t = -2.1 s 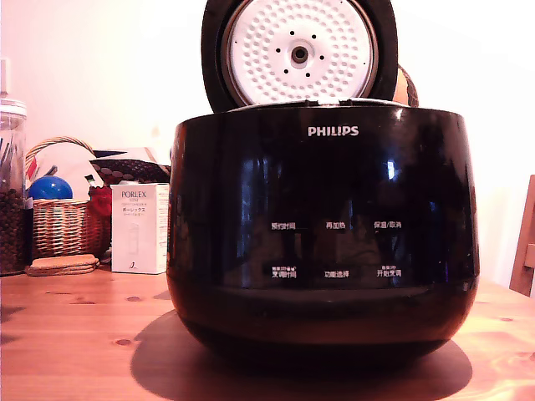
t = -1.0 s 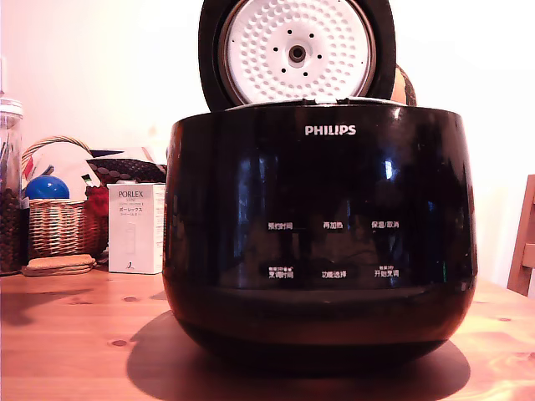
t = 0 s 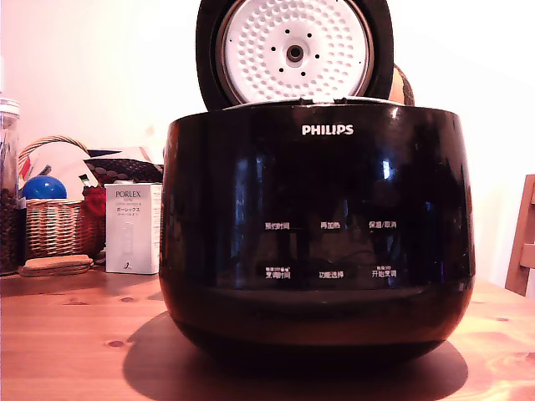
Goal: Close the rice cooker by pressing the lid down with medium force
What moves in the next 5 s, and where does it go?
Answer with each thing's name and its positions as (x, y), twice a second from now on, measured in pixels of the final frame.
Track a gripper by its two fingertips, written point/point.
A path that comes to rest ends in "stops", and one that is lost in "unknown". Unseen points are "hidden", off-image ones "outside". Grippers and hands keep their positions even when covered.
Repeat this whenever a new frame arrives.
black rice cooker lid: (294, 48) (295, 48) (298, 47) (306, 46) (312, 47) (312, 48) (317, 51) (319, 54) (320, 56) stops
black robot gripper: outside (293, 39)/(298, 31) (315, 46)/(319, 38) (327, 44)/(331, 35) (344, 36)/(348, 28) (357, 30)/(361, 22) outside outside (380, 25)/(376, 21) (390, 28)/(384, 24) (398, 28)/(391, 24)

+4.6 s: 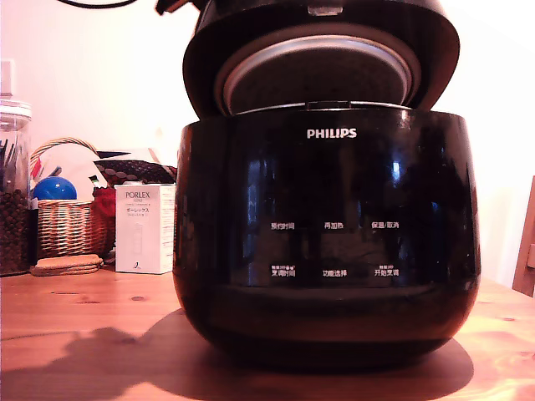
black rice cooker lid: (321, 58) (321, 59) (322, 60) (322, 68) (323, 75) (323, 79) stops
black robot gripper: (393, 29)/(386, 25) (399, 27)/(392, 24) (405, 25)/(399, 23) (416, 35)/(407, 35) (427, 45)/(416, 46) (432, 49)/(422, 50) (436, 51)/(426, 53) (437, 51)/(427, 53) (436, 51)/(426, 52) (395, 47)/(387, 47) (297, 39)/(290, 36)

